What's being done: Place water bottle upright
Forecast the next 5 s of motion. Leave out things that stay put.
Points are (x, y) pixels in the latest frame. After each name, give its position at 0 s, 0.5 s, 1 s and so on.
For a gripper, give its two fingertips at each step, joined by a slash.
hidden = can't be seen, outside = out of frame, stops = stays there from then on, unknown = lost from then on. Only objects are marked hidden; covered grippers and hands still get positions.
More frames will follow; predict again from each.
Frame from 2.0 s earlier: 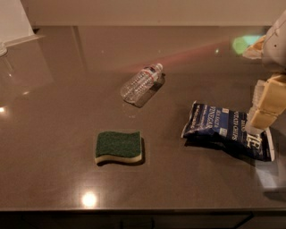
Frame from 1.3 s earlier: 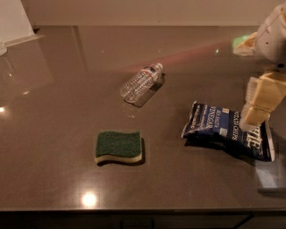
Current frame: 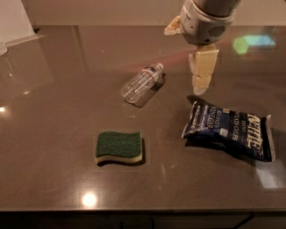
clear plastic water bottle: (141, 83) (141, 83) (141, 83) (141, 83) (141, 83) (141, 83) (141, 83) (141, 83) (142, 80) (142, 75) (141, 68)
robot gripper with yellow fingers: (165, 33)/(199, 93) (144, 34)/(183, 83) (127, 38)/(171, 79) (126, 45)/(168, 81) (127, 53)/(168, 83) (126, 58)/(169, 86) (125, 63)/(170, 89) (132, 72)/(162, 89) (136, 73)/(157, 85) (137, 68)/(156, 79) (135, 60)/(154, 71)

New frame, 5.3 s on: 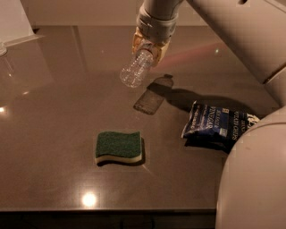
clear plastic water bottle: (140, 64) (139, 63) (136, 59) (134, 52) (135, 46) (133, 41) (135, 36) (135, 36) (136, 36) (137, 36) (142, 38)
robot gripper with yellow fingers: (134, 55)/(154, 66) (132, 55)/(152, 64) (126, 51)/(148, 59) (121, 46)/(145, 51) (121, 41)/(144, 45) (122, 38)/(141, 41) (123, 35)/(138, 35) (124, 35)/(136, 33) (124, 34)/(135, 31) (125, 35)/(135, 30) (130, 37)/(139, 31)

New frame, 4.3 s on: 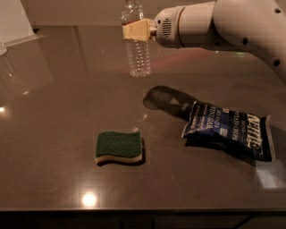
clear plastic water bottle: (136, 36) (140, 38) (145, 39) (150, 42) (154, 46) (158, 50) (159, 54) (159, 57) (159, 60) (158, 62) (156, 63)
robot gripper with yellow fingers: (124, 34)/(134, 30) (129, 36)/(138, 31) (133, 38)/(142, 32) (139, 41)/(146, 34) (144, 46)/(151, 38) (148, 50)/(155, 42) (149, 54)/(157, 45) (150, 57)/(158, 49) (150, 61)/(158, 51) (149, 64)/(158, 54) (147, 65)/(156, 55)

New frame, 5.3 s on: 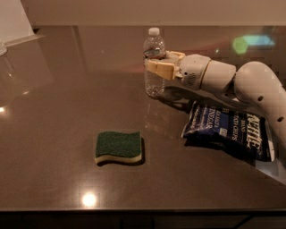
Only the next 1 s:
robot gripper with yellow fingers: (147, 65)/(155, 55) (143, 69)/(161, 53) (141, 78)/(172, 49)

